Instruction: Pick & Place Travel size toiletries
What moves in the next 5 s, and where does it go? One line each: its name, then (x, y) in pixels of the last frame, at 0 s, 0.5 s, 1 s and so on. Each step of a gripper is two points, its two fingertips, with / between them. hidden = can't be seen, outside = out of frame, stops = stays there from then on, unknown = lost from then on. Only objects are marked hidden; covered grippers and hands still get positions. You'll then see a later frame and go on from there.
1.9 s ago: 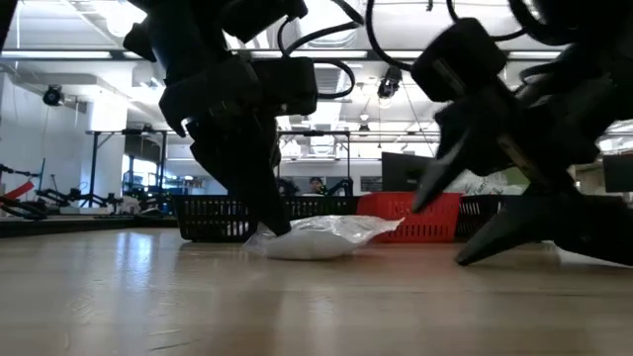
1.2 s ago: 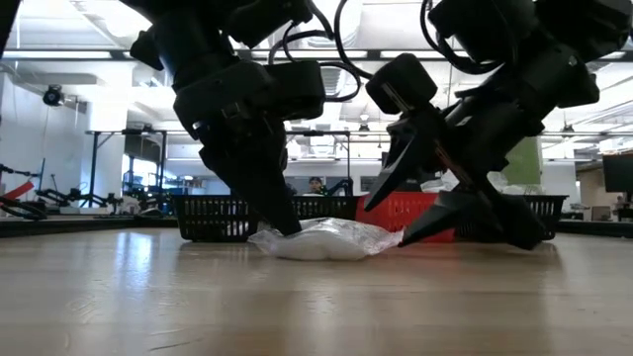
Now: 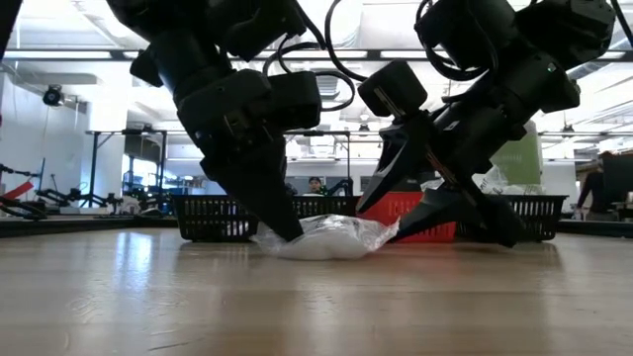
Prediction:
clear plastic bag with white contents: (325, 238) (334, 239) (341, 238) (392, 221) (451, 191) (509, 161) (542, 185) (525, 182) (518, 187) stops
robot's left gripper: (293, 240)/(293, 240) (308, 231)/(308, 231) (317, 223)/(317, 223) (306, 176)/(306, 175) (302, 143)/(302, 142) (305, 145)/(306, 145) (309, 147)/(310, 147) stops
robot's right gripper: (358, 213)/(381, 239) (370, 225)/(393, 250) (380, 237)/(381, 238) (416, 205)/(416, 205) (488, 128)/(488, 128) (510, 135)/(510, 135) (549, 172)/(549, 172) (522, 165)/(522, 165) (523, 187)/(524, 186) (509, 181)/(518, 179) (506, 169)/(520, 165)

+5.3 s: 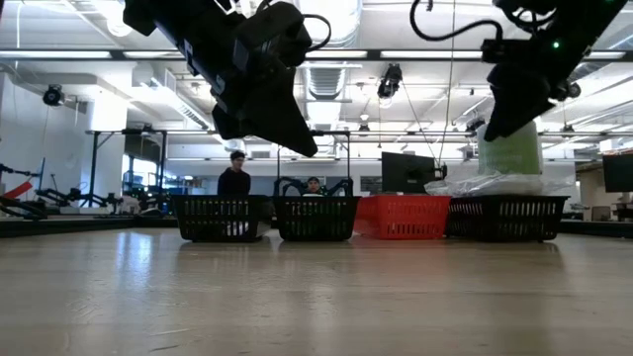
robot's left gripper: (309, 149)/(310, 148) (323, 132)/(324, 131) (317, 45)/(318, 44) (256, 23)/(255, 21) (207, 83)/(207, 82) (175, 178)/(175, 177) (164, 142)/(164, 141) (161, 88)/(160, 87) (161, 93)/(161, 92) stops
robot's right gripper: (488, 143)/(503, 139) (481, 120)/(493, 128) outside/(460, 34) outside/(499, 29) (512, 35)/(494, 67) (496, 68)/(489, 97) (497, 66)/(488, 100) (498, 62)/(488, 103) stops

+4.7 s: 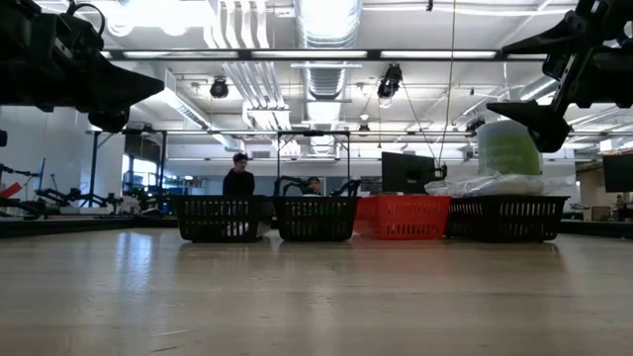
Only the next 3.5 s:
robot's right gripper: (500, 56)/(486, 108) (501, 53)/(488, 101) (521, 59)/(492, 81) (501, 82)/(485, 98) (499, 84)/(485, 100) (500, 83)/(484, 101) stops

